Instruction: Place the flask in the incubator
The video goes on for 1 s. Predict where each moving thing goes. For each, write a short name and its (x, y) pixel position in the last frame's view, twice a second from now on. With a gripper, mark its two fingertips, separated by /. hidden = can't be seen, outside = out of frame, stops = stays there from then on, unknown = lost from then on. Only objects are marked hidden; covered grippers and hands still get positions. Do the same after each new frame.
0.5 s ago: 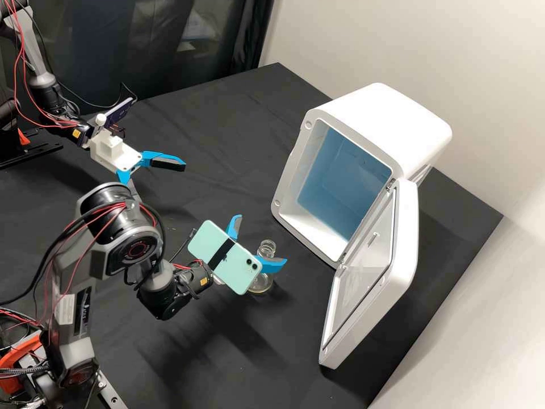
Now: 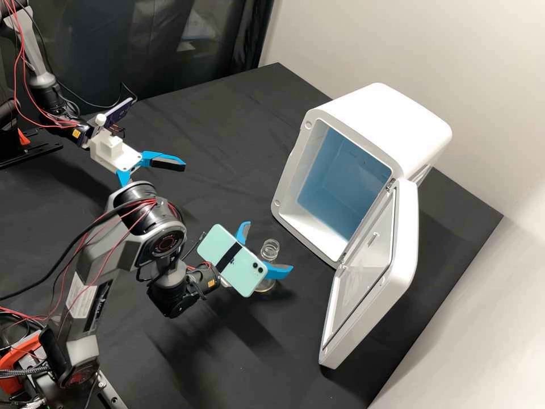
robot's right gripper: (288, 272)/(250, 230) (288, 271)/(258, 237) (290, 275)/(261, 240)

